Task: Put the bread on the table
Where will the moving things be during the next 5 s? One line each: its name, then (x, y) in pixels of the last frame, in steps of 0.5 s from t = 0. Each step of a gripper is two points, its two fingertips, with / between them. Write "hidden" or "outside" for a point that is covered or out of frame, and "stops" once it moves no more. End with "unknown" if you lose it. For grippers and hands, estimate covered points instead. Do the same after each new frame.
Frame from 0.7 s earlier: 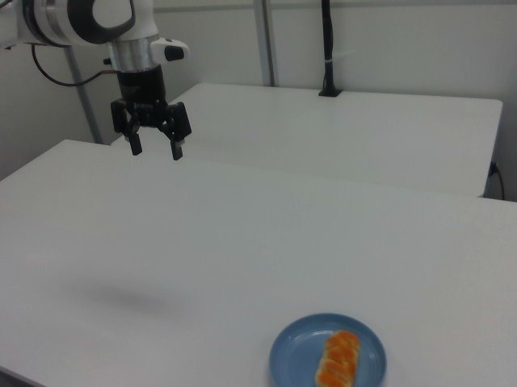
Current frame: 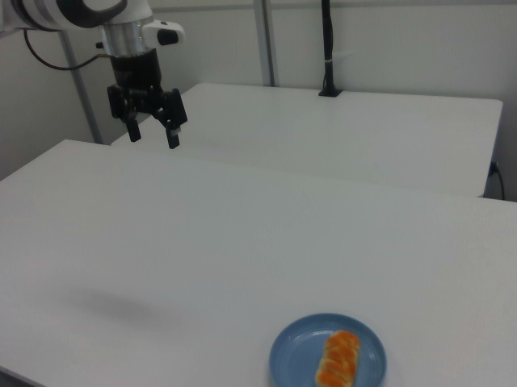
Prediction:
golden bread loaf: (338, 364) (338, 364) (338, 364) (338, 364) (331, 351) (308, 314) (277, 282) (198, 276) (143, 275) (138, 283) (134, 289)
blue plate: (328, 360) (328, 360) (328, 360) (328, 360) (326, 357) (321, 346) (316, 337) stops
gripper: (175, 148)/(139, 142) (244, 203)/(203, 193) (323, 299)/(277, 292) (347, 336)/(298, 332) (365, 377)/(316, 375) (334, 352)/(317, 350) (284, 286)/(268, 283) (188, 261)/(173, 259) (147, 284)/(124, 283) (163, 252)/(127, 249) (197, 185)/(163, 177)

